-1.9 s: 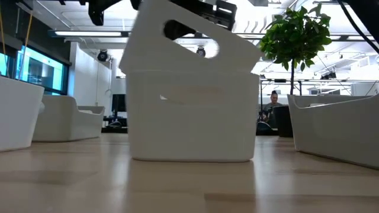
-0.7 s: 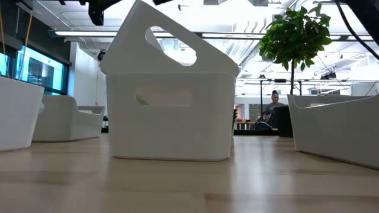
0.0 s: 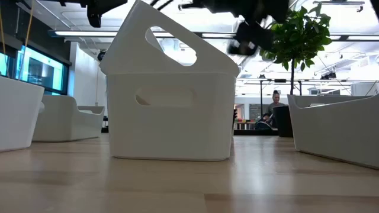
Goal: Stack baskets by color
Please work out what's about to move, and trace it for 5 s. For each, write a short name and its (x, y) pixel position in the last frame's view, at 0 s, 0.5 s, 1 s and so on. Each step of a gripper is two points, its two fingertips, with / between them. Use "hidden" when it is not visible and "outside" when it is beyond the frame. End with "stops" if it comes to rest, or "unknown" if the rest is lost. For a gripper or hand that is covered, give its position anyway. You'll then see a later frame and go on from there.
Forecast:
deep white plastic basket: (171, 116) (171, 116) (171, 116) (171, 116) (171, 116) (171, 116) (171, 116) (171, 116) (166, 116) (161, 116) (161, 116)
deep white plastic basket: (169, 66) (169, 66) (169, 66) (169, 66) (169, 66) (169, 66) (169, 66) (169, 66) (165, 66) (160, 65) (160, 65)
robot's right gripper: (282, 27)/(271, 50) (219, 69)/(231, 86) (215, 88)/(229, 103) (208, 90)/(222, 104) (209, 92)/(222, 105) (209, 88)/(222, 100) (212, 89)/(226, 100) (207, 97)/(222, 107) (203, 103)/(218, 113) (200, 97)/(213, 106) (201, 97)/(214, 106)

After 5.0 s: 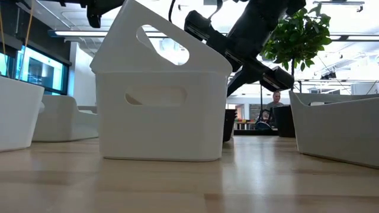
deep white plastic basket: (161, 116) (161, 116) (161, 116) (160, 116) (158, 116) (157, 115) (158, 115) (161, 115) (173, 115) (182, 115) (183, 115)
deep white plastic basket: (160, 65) (160, 65) (160, 65) (159, 64) (163, 55) (168, 41) (164, 37) (167, 43) (179, 61) (185, 73) (185, 81)
robot's right gripper: (201, 97)/(214, 106) (202, 98)/(215, 106) (201, 100)/(214, 108) (202, 105)/(212, 111) (205, 97)/(205, 97) (210, 67)/(210, 67) (215, 62)/(215, 62) (206, 69)/(206, 69) (220, 76)/(220, 76) (221, 82)/(221, 82) (212, 73)/(230, 82)

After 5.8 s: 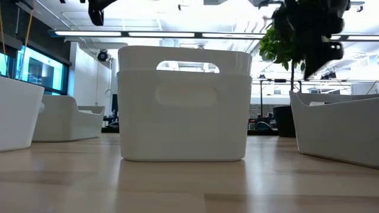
deep white plastic basket: (13, 114) (13, 114) (13, 114) (13, 114) (13, 114) (13, 114) (13, 114) (13, 114) (11, 110) (4, 93) (33, 0)
robot's left gripper: outside outside outside outside outside (61, 33)/(43, 18) (43, 83)/(21, 78) (29, 104)/(2, 102) (9, 118)/outside outside outside
robot's right gripper: (293, 64)/(302, 80) (258, 8)/(260, 27) (258, 1)/(258, 22) outside outside outside outside outside stops

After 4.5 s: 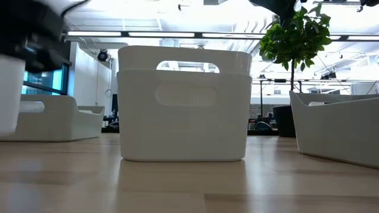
deep white plastic basket: (184, 115) (184, 115) (184, 115) (184, 115) (183, 115) (159, 114) (124, 112) (107, 112) stops
deep white plastic basket: (184, 94) (184, 94) (184, 94) (184, 94) (184, 94) (160, 91) (124, 87) (108, 85) stops
deep white plastic basket: (4, 93) (33, 0) (131, 1) (169, 7) (172, 21) (156, 31) (120, 36) (105, 46) (108, 58) stops
robot's left gripper: outside outside outside (182, 15)/(182, 15) (188, 44)/(188, 44) (178, 52)/(178, 52) (167, 64)/(167, 64) (172, 67)/(170, 64) (172, 29)/(169, 17) outside outside

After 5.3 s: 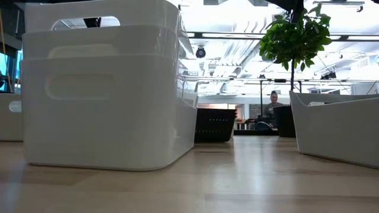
shallow white plastic basket: (46, 118) (46, 118) (46, 118) (46, 118) (46, 118) hidden hidden (204, 61) (202, 91) (191, 98) (192, 100)
robot's left gripper: outside (73, 63)/(67, 51) (42, 90)/(29, 84) (62, 106)/(51, 106) (50, 116)/(48, 116) (79, 53)/(79, 53) (150, 33)/(150, 33) (192, 64)/(192, 64) (187, 87)/(187, 87) (171, 102)/(171, 102) (169, 102)/(169, 102)

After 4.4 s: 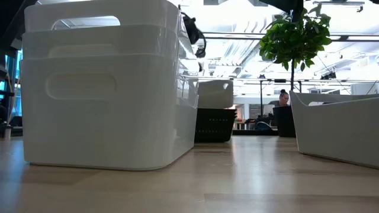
shallow white plastic basket: (191, 98) (191, 99) (192, 104) (193, 112) (194, 117) stops
robot's left gripper: (176, 97)/(176, 97) (169, 104)/(169, 104) (172, 99)/(172, 99) (172, 102)/(170, 102) (180, 98)/(169, 102) (181, 73)/(169, 80) outside outside outside outside outside
robot's right gripper: outside outside outside outside outside/(258, 0) outside outside outside outside (271, 3)/(262, 26) (331, 66)/(309, 85)

